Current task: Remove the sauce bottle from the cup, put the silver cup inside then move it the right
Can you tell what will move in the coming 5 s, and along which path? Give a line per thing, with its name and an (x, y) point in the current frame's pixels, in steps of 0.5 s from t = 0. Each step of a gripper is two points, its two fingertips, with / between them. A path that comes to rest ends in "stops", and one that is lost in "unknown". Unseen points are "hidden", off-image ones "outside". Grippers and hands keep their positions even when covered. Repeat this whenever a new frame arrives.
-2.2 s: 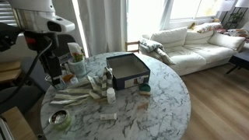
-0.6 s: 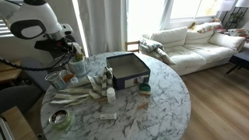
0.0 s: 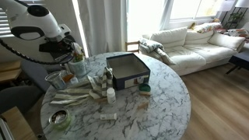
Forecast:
green sauce bottle with red cap: (79, 66) (79, 66) (79, 66) (79, 66) (79, 66) (79, 66) (79, 66) (79, 66) (80, 66) (81, 61) (80, 53)
gripper: (71, 52)/(58, 51) (73, 53)/(60, 52) (78, 57)/(67, 57) (81, 54)/(71, 53) (81, 56)/(73, 55) (80, 57)/(74, 56) (80, 57)/(73, 56) (79, 57)/(73, 55) (79, 56)/(76, 55) (84, 54)/(81, 53) (81, 46)/(77, 45)

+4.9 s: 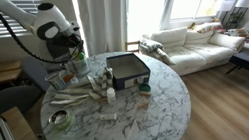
green sauce bottle with red cap: (81, 56) (79, 48) (89, 46) (90, 62) (91, 65) (92, 66) (93, 67) stops
gripper: (82, 48)/(79, 48) (80, 38)/(76, 37) (90, 35)/(87, 35) (92, 52)/(89, 51) (92, 56)/(89, 55) (94, 60)/(91, 59) (95, 61)/(90, 59) (97, 57)/(87, 55) (74, 57)/(63, 54) (62, 68)/(49, 65) (61, 74)/(48, 71)

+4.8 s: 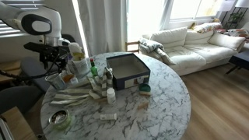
silver cup: (56, 81) (56, 81) (56, 81) (56, 81) (58, 71) (64, 57) (74, 53) (76, 55) (77, 64) (77, 66) (77, 67)
gripper: (60, 73)/(47, 69) (63, 76)/(50, 73) (61, 79)/(55, 77) (60, 78)/(59, 78) (62, 67)/(61, 67) (67, 50)/(66, 50) (77, 50)/(76, 50) (79, 51)/(78, 50) (78, 56)/(76, 56) (79, 58)/(72, 56) (78, 60)/(72, 56)

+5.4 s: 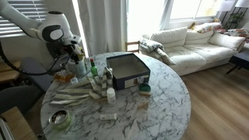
silver cup: (77, 67) (78, 67) (78, 67) (78, 67) (78, 66) (76, 63) (71, 57) (67, 50) (54, 56) (37, 68) (54, 82)
translucent plastic measuring cup: (78, 68) (78, 68) (78, 68) (78, 68) (78, 67) (76, 64) (72, 58) (68, 51) (54, 57) (38, 69) (54, 83)
gripper: (77, 64)/(73, 59) (76, 66)/(74, 62) (77, 66)/(76, 63) (77, 65)/(76, 63) (78, 63)/(78, 63) (79, 59)/(79, 58) (79, 50)/(79, 49) (73, 44)/(72, 44) (62, 45)/(61, 45) (48, 63)/(47, 63) (62, 77)/(61, 77)

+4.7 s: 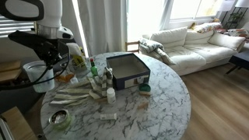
silver cup: (40, 75) (60, 85) (68, 88) (71, 92) (67, 94) (66, 91) (71, 87) (73, 83) (73, 82) (73, 81) (72, 85)
translucent plastic measuring cup: (40, 76) (60, 86) (68, 89) (72, 92) (68, 95) (66, 92) (71, 87) (73, 84) (74, 83) (73, 82) (72, 86)
gripper: (51, 69)/(50, 69) (66, 79)/(65, 79) (71, 82)/(71, 82) (75, 86)/(74, 85) (71, 89)/(71, 88) (70, 86)/(69, 86) (76, 81)/(75, 80) (77, 79)/(76, 78) (77, 78)/(77, 78) (77, 77)/(76, 76) (79, 78)/(75, 75)

